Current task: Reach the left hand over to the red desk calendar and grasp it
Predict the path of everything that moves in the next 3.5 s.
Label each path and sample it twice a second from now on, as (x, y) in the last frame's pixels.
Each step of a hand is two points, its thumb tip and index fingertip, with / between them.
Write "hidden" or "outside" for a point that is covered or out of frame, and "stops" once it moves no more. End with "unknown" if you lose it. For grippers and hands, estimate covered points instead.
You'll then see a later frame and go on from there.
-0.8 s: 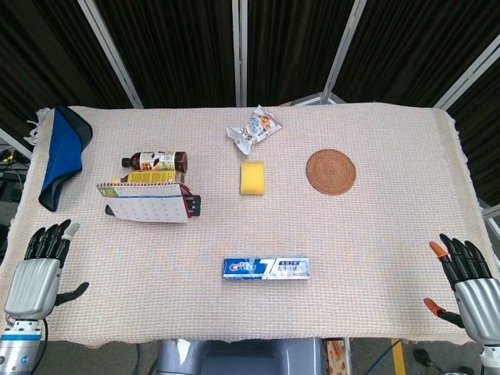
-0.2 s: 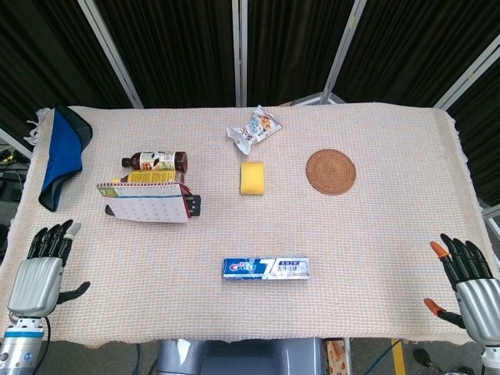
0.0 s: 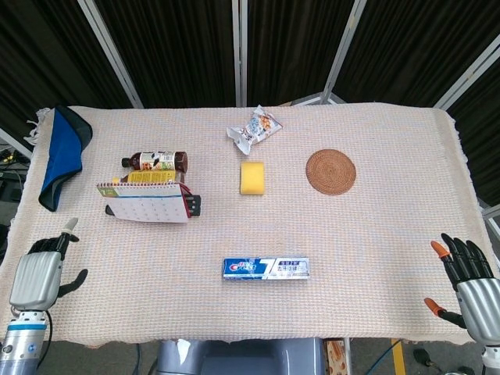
left hand: (85, 270)/(76, 219) (87, 252)/(88, 218) (101, 246)/(103, 217) (116, 240)/(119, 214) (131, 228)/(136, 206) (134, 211)/(139, 191) (123, 209)/(117, 161) (114, 222)/(108, 165)

